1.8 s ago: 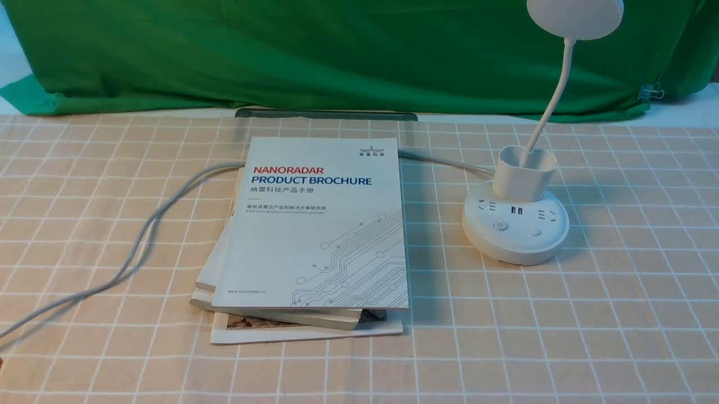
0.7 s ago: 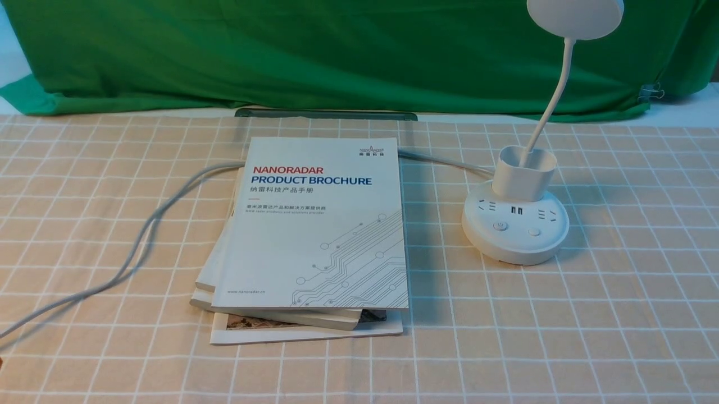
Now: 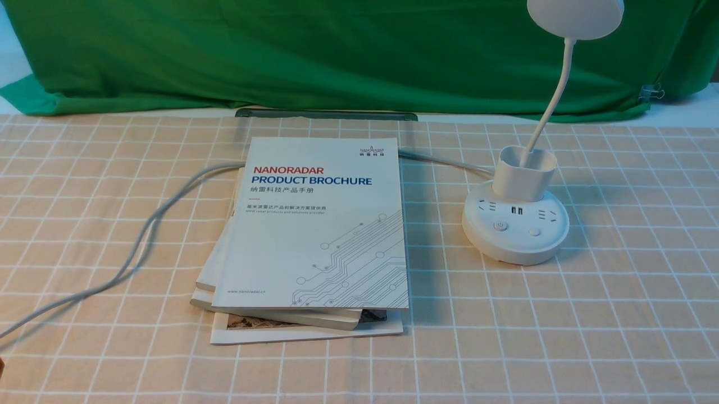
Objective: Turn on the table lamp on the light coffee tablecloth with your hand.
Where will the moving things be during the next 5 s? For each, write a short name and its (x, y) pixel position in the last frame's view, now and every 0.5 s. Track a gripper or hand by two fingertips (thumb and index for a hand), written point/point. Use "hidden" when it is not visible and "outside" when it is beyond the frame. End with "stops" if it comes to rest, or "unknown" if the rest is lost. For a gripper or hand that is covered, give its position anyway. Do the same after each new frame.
black robot hand: outside outside outside (703, 201)/(691, 221) (627, 197)/(607, 221) (552, 193)/(522, 221) (546, 201)/(518, 230) (538, 204)/(510, 234) (533, 205)/(507, 237) stops
robot's right gripper: outside outside outside (672, 225)/(675, 224) (577, 216)/(580, 215) (542, 210)/(544, 210) (539, 220)/(541, 220) (533, 223)/(535, 222) (528, 216)/(530, 216) (527, 223)/(529, 222) (525, 231)/(527, 231)

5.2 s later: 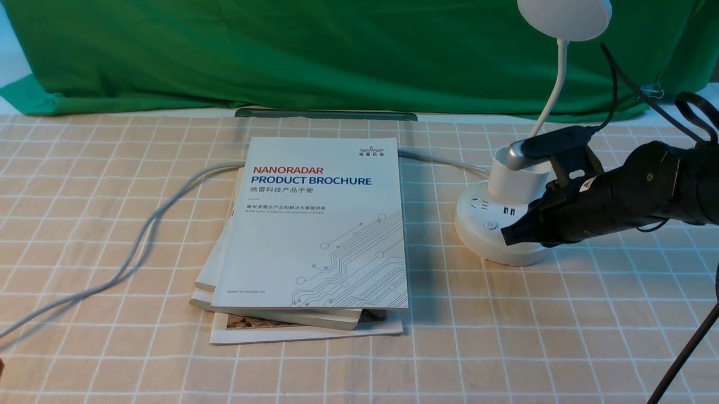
black robot hand: (531, 208)/(506, 240) (582, 177)/(571, 200) (718, 176)/(708, 196) outside outside outside outside outside outside outside outside
robot's right gripper: (524, 231)/(526, 231) (576, 178)/(579, 177) outside outside outside outside outside outside outside stops

